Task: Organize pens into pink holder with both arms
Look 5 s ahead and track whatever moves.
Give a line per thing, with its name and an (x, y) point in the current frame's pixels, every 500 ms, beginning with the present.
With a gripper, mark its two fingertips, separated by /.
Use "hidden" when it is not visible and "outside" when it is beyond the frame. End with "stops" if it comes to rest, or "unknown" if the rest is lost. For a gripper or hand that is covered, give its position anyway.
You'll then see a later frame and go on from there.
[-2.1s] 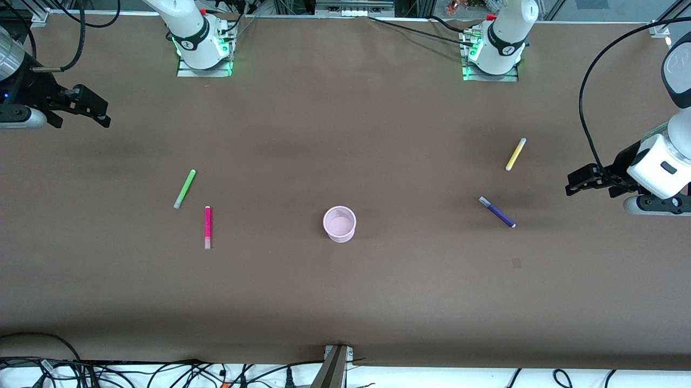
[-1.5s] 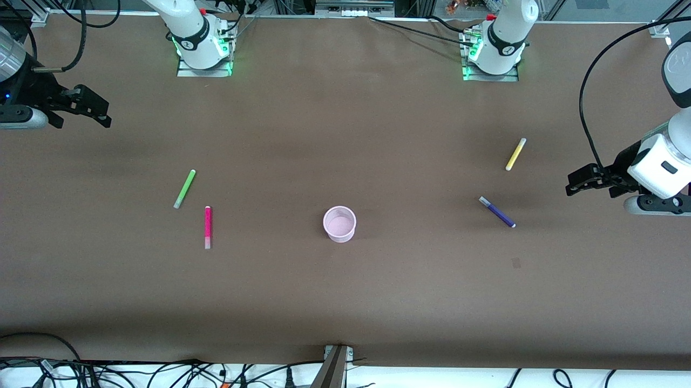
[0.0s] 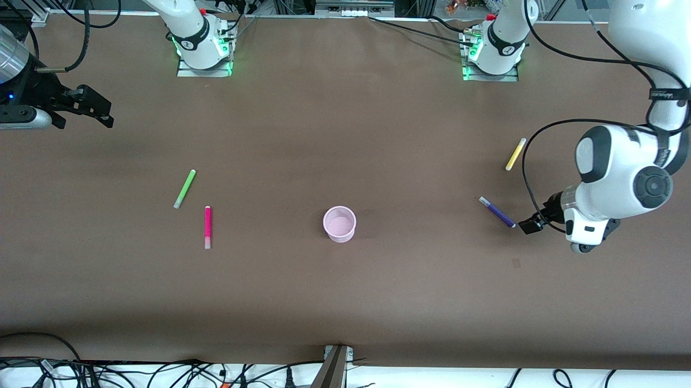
purple pen: (498, 212) (498, 212) (498, 212) (496, 213) (488, 215) (479, 216) (463, 218) (421, 217) (378, 217) (363, 218) (358, 220)
robot's left gripper: (521, 226)/(544, 207) (499, 232)/(517, 211) (495, 228)/(511, 210) (495, 224)/(511, 208) (498, 220)/(506, 212) (502, 224)/(506, 221) (459, 224)/(462, 219) (398, 212)/(401, 207) (370, 217)/(373, 212) (362, 223)/(365, 219) (360, 224)/(363, 220)
robot's right gripper: (66, 125)/(110, 125) (68, 127)/(111, 126) (68, 127)/(111, 126) (68, 127)/(111, 127) (67, 127)/(110, 127) (65, 127)/(108, 127) (65, 127)/(108, 127) (65, 127)/(108, 127) (79, 141)/(120, 140) (102, 159)/(140, 158) (140, 183)/(174, 181)

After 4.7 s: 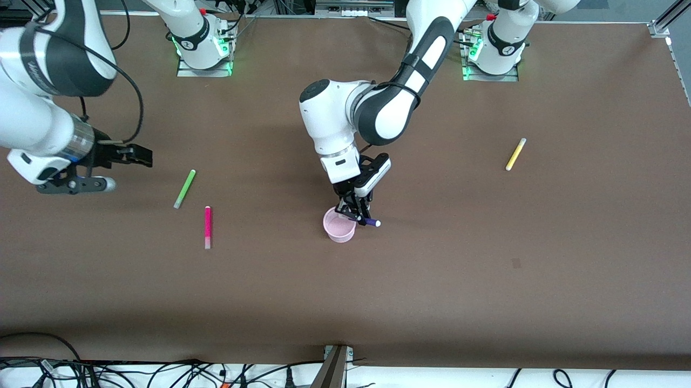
purple pen: (361, 219) (357, 221) (347, 224) (340, 227) stops
pink pen: (207, 227) (207, 227) (207, 227) (207, 227) (207, 227) (207, 227) (207, 227) (214, 226) (230, 220) (272, 201) (318, 194)
robot's left gripper: (361, 224)/(365, 219) (359, 225)/(363, 221) (352, 231)/(363, 219) (351, 238)/(374, 217) (409, 234)/(440, 213) (500, 213)/(539, 204) (554, 197)/(594, 198) (570, 188)/(609, 193) (548, 194)/(586, 197) (534, 189)/(573, 192) (533, 188)/(572, 191)
robot's right gripper: (112, 165)/(149, 164) (150, 189)/(182, 187) (166, 198)/(197, 196) (173, 199)/(204, 197) (182, 209)/(210, 206) (191, 214)/(215, 213) (198, 216)/(214, 215) (205, 216)/(210, 216) (224, 206)/(229, 207) (277, 184)/(281, 187) (330, 182)/(333, 187)

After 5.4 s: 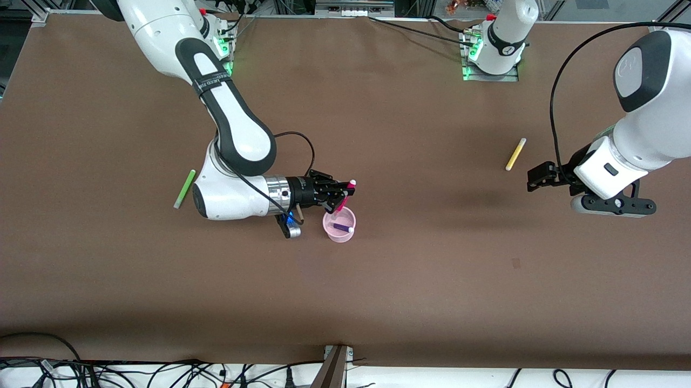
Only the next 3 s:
pink pen: (343, 199) (342, 207) (340, 212) (336, 218) stops
robot's left gripper: (529, 188)/(569, 191) (532, 187)/(571, 192) (532, 187)/(572, 191) (537, 188)/(577, 192) (543, 186)/(585, 190) (554, 188)/(596, 190) (562, 189)/(604, 192)
robot's right gripper: (350, 186)/(352, 191) (347, 195)/(350, 199) (346, 197)/(350, 201) (334, 196)/(350, 211) (298, 205)/(321, 214) (227, 208)/(256, 212) (164, 178)/(200, 174)

